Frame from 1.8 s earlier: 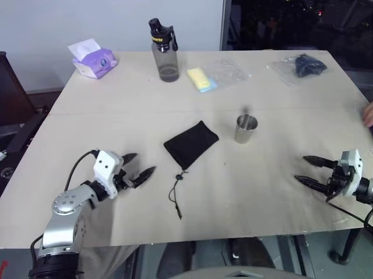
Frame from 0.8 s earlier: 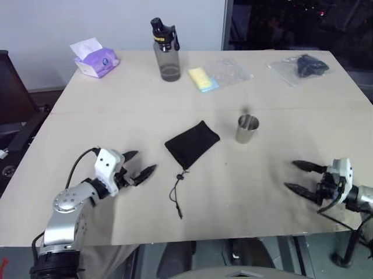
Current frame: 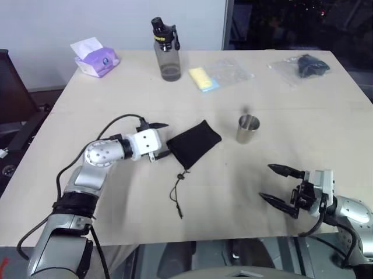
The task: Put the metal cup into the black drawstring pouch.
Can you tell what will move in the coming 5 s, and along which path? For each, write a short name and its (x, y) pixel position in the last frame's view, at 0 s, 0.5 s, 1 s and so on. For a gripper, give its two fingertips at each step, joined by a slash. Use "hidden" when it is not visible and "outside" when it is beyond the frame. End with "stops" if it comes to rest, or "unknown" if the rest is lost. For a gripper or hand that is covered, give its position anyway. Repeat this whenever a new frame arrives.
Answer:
black drawstring pouch: (193, 144) (197, 144) (206, 147) (204, 141) (212, 135) (220, 130) (230, 123) (221, 109) (208, 110) (207, 113) (207, 113)
metal cup: (247, 128) (247, 128) (247, 128) (247, 128) (255, 132) (246, 117) (222, 126) (223, 128) (234, 111) (235, 114) (238, 107)
left gripper: (169, 125)/(173, 151) (180, 139)/(180, 143) (188, 139)/(187, 142) (191, 133)/(191, 137) (198, 127)/(198, 130) (210, 122)/(210, 125) (221, 115)/(221, 119) (221, 110)/(221, 114) (222, 108)/(222, 111) (224, 108)/(224, 111) (218, 109)/(218, 112)
right gripper: (268, 165)/(259, 194) (269, 163)/(258, 189) (262, 109)/(247, 137) (250, 119)/(242, 145) (256, 131)/(253, 141) (246, 123)/(244, 127) (223, 135)/(220, 139) (222, 135)/(219, 139) (228, 115)/(225, 118) (229, 119)/(226, 122) (233, 114)/(230, 117)

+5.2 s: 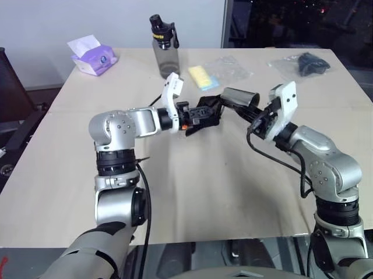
black drawstring pouch: (206, 114) (207, 117) (205, 117) (204, 114) (198, 115) (195, 123) (192, 107) (188, 110) (194, 107) (201, 103) (202, 105)
metal cup: (240, 99) (228, 95) (236, 115) (230, 120) (234, 117) (253, 106) (233, 113) (227, 117) (220, 119) (214, 121) (221, 115)
left gripper: (214, 109)/(214, 112) (216, 110)/(216, 113) (219, 113)/(219, 116) (218, 108)/(218, 111) (214, 111)/(214, 114) (205, 122)/(205, 126) (201, 104)/(201, 108) (194, 107)/(194, 111) (200, 108)/(200, 111) (207, 109)/(206, 112) (211, 107)/(211, 111)
right gripper: (235, 105)/(233, 108) (224, 102)/(222, 105) (231, 120)/(228, 123) (224, 127)/(221, 130) (229, 123)/(226, 126) (247, 112)/(244, 115) (229, 119)/(226, 122) (223, 123)/(220, 126) (218, 124)/(214, 128) (212, 126)/(209, 130) (216, 119)/(212, 122)

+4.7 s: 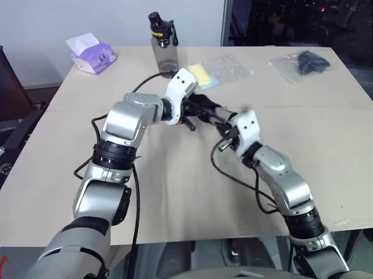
black drawstring pouch: (202, 108) (202, 103) (203, 97) (200, 104) (204, 104) (205, 91) (204, 87) (204, 84) (209, 79) (214, 81) (213, 81)
metal cup: (223, 116) (220, 115) (217, 114) (226, 110) (229, 110) (227, 110) (224, 107) (223, 99) (228, 92) (235, 87) (236, 84)
left gripper: (207, 108)/(206, 111) (214, 107)/(214, 111) (221, 107)/(221, 110) (217, 104)/(217, 107) (219, 99)/(219, 102) (226, 94)/(226, 97) (227, 91)/(227, 94) (228, 95)/(228, 98) (232, 95)/(232, 98) (233, 98)/(233, 101) (233, 99)/(233, 102)
right gripper: (217, 120)/(214, 123) (215, 118)/(211, 122) (213, 117)/(209, 121) (221, 116)/(217, 119) (224, 115)/(220, 118) (221, 111)/(218, 114) (218, 107)/(214, 110) (218, 106)/(213, 109) (226, 92)/(223, 95) (234, 85)/(231, 87) (230, 91)/(226, 94)

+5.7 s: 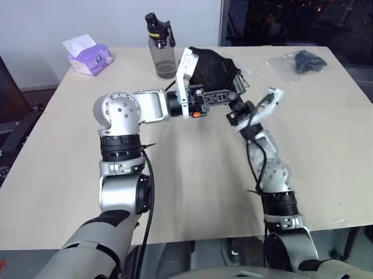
black drawstring pouch: (213, 71) (212, 70) (210, 70) (207, 70) (219, 52) (230, 39) (218, 46) (210, 61) (216, 65) (218, 75) (214, 95)
metal cup: (230, 81) (229, 81) (224, 82) (220, 83) (233, 63) (246, 45) (231, 46) (219, 55) (223, 62) (224, 74) (220, 96)
left gripper: (238, 93)/(238, 96) (237, 94)/(237, 97) (236, 95)/(236, 98) (235, 96)/(235, 99) (244, 91)/(244, 94) (250, 90)/(251, 93) (245, 93)/(245, 96) (240, 94)/(241, 97) (242, 94)/(242, 96) (239, 100)/(240, 102) (239, 105)/(239, 108)
right gripper: (228, 89)/(224, 91) (232, 81)/(229, 83) (225, 88)/(221, 90) (217, 94)/(213, 97) (238, 67)/(234, 69) (263, 39)/(258, 41) (240, 47)/(236, 50) (224, 63)/(221, 67) (235, 66)/(232, 69) (232, 80)/(228, 83) (222, 105)/(219, 109)

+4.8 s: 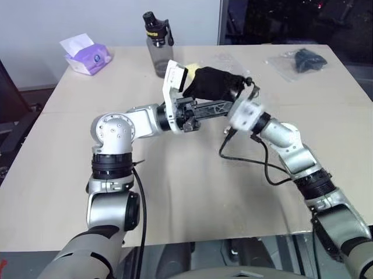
black drawstring pouch: (216, 85) (222, 117) (238, 126) (238, 121) (234, 124) (235, 127) (253, 128) (230, 126) (212, 124) (214, 127) (214, 131)
metal cup: (223, 85) (225, 118) (239, 127) (239, 122) (236, 124) (237, 126) (252, 130) (230, 128) (213, 127) (214, 129) (214, 133)
left gripper: (236, 105)/(236, 108) (240, 111)/(240, 113) (238, 115)/(238, 117) (236, 113)/(236, 115) (236, 113)/(236, 116) (236, 117)/(236, 119) (233, 119)/(233, 120) (234, 100)/(237, 104) (237, 85)/(241, 91) (236, 86)/(240, 91) (231, 86)/(237, 93)
right gripper: (224, 94)/(221, 97) (231, 113)/(223, 131) (242, 118)/(228, 142) (258, 123)/(243, 145) (261, 124)/(253, 137) (260, 111)/(258, 114) (279, 77)/(276, 79) (249, 72)/(247, 75) (224, 68)/(222, 73) (219, 70)/(217, 74) (218, 68)/(216, 72)

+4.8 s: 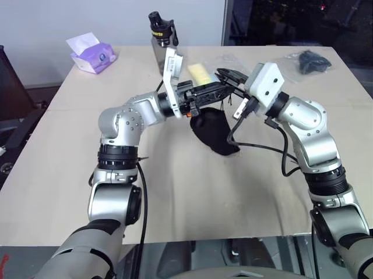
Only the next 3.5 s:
black drawstring pouch: (213, 130) (214, 131) (218, 130) (222, 128) (226, 123) (227, 113) (253, 102) (215, 127)
metal cup: (214, 133) (213, 134) (217, 133) (222, 131) (226, 125) (228, 115) (253, 103) (215, 127)
left gripper: (233, 85)/(235, 89) (229, 88)/(240, 99) (232, 87)/(239, 95) (235, 88)/(239, 94) (237, 90)/(239, 94) (237, 92)/(239, 96) (219, 96)/(228, 111) (174, 123)/(185, 134)
right gripper: (217, 69)/(215, 73) (220, 67)/(219, 71) (223, 69)/(222, 73) (227, 71)/(225, 75) (241, 51)/(238, 54) (273, 0)/(267, 1) (262, 0)/(257, 2) (267, 96)/(252, 110)

